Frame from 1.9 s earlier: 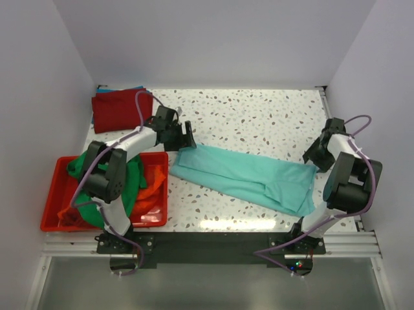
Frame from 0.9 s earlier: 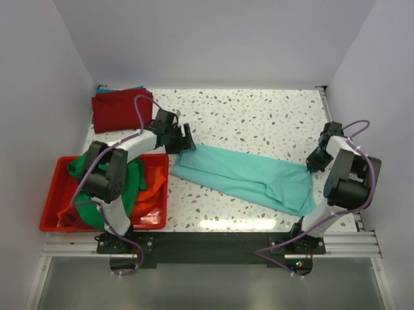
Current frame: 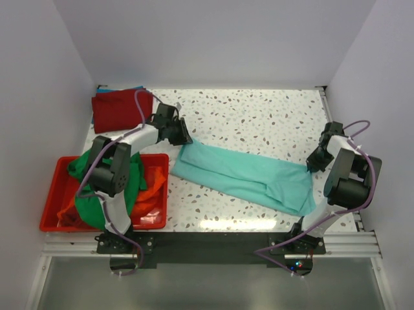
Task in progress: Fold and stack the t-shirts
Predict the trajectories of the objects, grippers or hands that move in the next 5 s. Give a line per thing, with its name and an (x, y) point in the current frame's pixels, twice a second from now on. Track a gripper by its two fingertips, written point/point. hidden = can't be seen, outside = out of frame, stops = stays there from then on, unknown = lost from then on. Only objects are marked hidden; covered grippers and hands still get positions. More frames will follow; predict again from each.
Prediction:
teal t-shirt: (250, 177) (248, 174) (247, 171) (247, 170) (246, 169) (252, 164) (253, 165) (251, 165) (248, 163) (246, 161) (245, 160)
robot's left gripper: (188, 143)/(192, 141) (189, 136)/(189, 136) (191, 132)/(191, 132) (195, 127)/(195, 127) (192, 129)/(194, 127) (175, 125)/(185, 121) (210, 132)/(223, 132) (202, 146)/(214, 146) (192, 160)/(204, 160) (187, 165)/(200, 165) (194, 166)/(207, 167)
robot's right gripper: (310, 171)/(310, 171) (310, 171)/(310, 171) (310, 171)/(310, 171) (310, 171)/(310, 171) (310, 170)/(310, 170) (313, 160)/(313, 160) (311, 148)/(324, 160) (284, 168)/(298, 178) (283, 158)/(297, 167) (281, 144)/(297, 152) (268, 149)/(284, 156)

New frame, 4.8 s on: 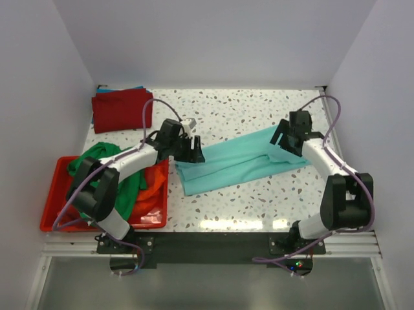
robot's left gripper: (192, 159)/(205, 160) (197, 180)/(209, 182) (211, 192)/(223, 194) (233, 204)/(245, 206) (246, 185)/(260, 190) (201, 194)/(216, 201) (190, 202)/(206, 209) (196, 203)/(212, 211) (199, 201)/(214, 208) (201, 199)/(213, 204) (211, 203)/(211, 203)
robot's right gripper: (274, 142)/(290, 150) (265, 152)/(281, 158) (261, 134)/(277, 140) (256, 128)/(272, 132) (254, 123)/(271, 128) (250, 174)/(268, 178) (246, 211)/(261, 214) (240, 212)/(253, 215) (238, 212)/(251, 215) (242, 214)/(249, 215) (249, 216)/(249, 216)

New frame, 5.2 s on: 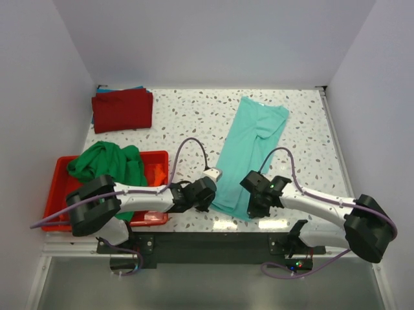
teal t-shirt: (248, 157) (247, 159) (248, 161) (248, 161) (249, 161) (249, 161) (250, 161) (251, 156) (252, 146) (251, 140) (251, 132)
robot's left gripper: (209, 202)/(209, 202) (203, 205)/(203, 205) (193, 206)/(202, 209) (201, 202)/(215, 207) (208, 205)/(218, 208) (213, 209)/(217, 210) (217, 210)/(217, 210) (221, 189)/(221, 189) (225, 163)/(225, 163) (231, 138)/(231, 138) (232, 132)/(232, 132)
robot's right gripper: (251, 217)/(251, 217) (252, 217)/(252, 217) (258, 221)/(258, 221) (259, 222)/(259, 222) (259, 221)/(259, 221) (260, 221)/(260, 221) (263, 218)/(263, 218) (263, 202)/(263, 202) (263, 174)/(263, 174) (266, 156)/(266, 156) (271, 146)/(271, 146)

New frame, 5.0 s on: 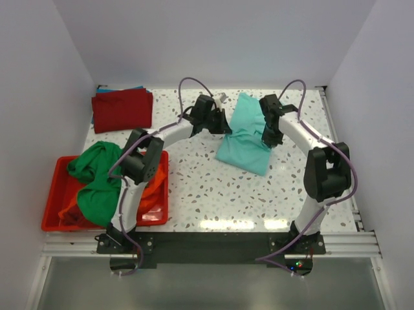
teal t-shirt: (251, 132) (252, 129) (252, 129) (252, 129) (252, 129) (252, 129) (253, 129) (253, 129) (254, 129) (252, 136) (245, 150)
robot's left gripper: (232, 132)/(232, 132) (229, 123)/(240, 123) (213, 123)/(228, 124) (208, 141)/(222, 143) (207, 146)/(221, 148) (209, 148)/(219, 150) (213, 151)/(221, 152) (217, 152)/(223, 153) (223, 154)/(223, 154) (218, 158)/(218, 158) (211, 172)/(211, 172)
robot's right gripper: (271, 146)/(271, 146) (269, 139)/(274, 141) (262, 133)/(276, 139) (261, 162)/(273, 167) (261, 167)/(269, 170) (262, 167)/(263, 168) (262, 168)/(262, 168) (262, 168)/(262, 168) (262, 168)/(262, 168) (267, 174)/(267, 174) (273, 184)/(273, 184)

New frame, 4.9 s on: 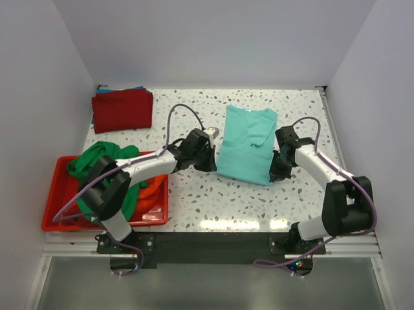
teal t-shirt: (248, 145) (237, 163) (232, 174) (229, 181) (229, 177) (230, 168) (230, 158) (228, 150) (227, 151) (227, 167) (228, 185)
robot's left gripper: (216, 168)/(216, 168) (202, 182)/(202, 182) (192, 200)/(192, 200) (195, 201)/(195, 201) (196, 181)/(196, 181) (200, 164)/(200, 164) (200, 152)/(200, 152) (203, 144)/(203, 144) (201, 148)/(201, 148) (198, 191)/(198, 191) (193, 214)/(193, 214)
robot's right gripper: (272, 181)/(272, 181) (270, 194)/(270, 194) (271, 198)/(271, 198) (269, 203)/(269, 203) (263, 180)/(263, 180) (259, 161)/(259, 161) (252, 145)/(252, 145) (249, 136)/(249, 136) (256, 145)/(256, 145) (263, 188)/(263, 188) (268, 213)/(268, 213)

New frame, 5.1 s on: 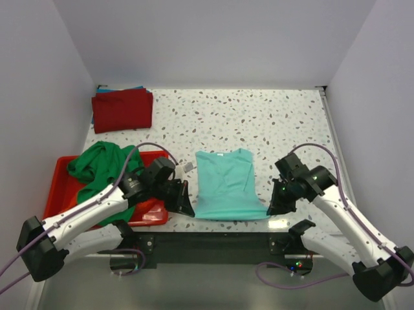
teal t-shirt: (228, 187) (228, 181) (228, 183) (228, 170) (228, 165) (229, 165) (229, 165) (230, 165) (229, 165) (221, 158) (199, 143)
robot's left gripper: (194, 214)/(194, 214) (198, 201)/(198, 201) (199, 199)/(199, 199) (200, 170)/(201, 169) (180, 148)/(198, 142) (191, 179)/(207, 175) (200, 182)/(213, 177) (202, 179)/(210, 175) (207, 173)/(208, 173) (202, 155)/(202, 155) (172, 127)/(172, 127)
robot's right gripper: (268, 213)/(268, 213) (268, 193)/(268, 193) (267, 189)/(267, 189) (250, 145)/(251, 146) (240, 139)/(259, 143) (236, 158)/(254, 160) (232, 170)/(248, 172) (231, 172)/(248, 174) (229, 174)/(246, 175) (232, 176)/(249, 177) (237, 174)/(255, 175)

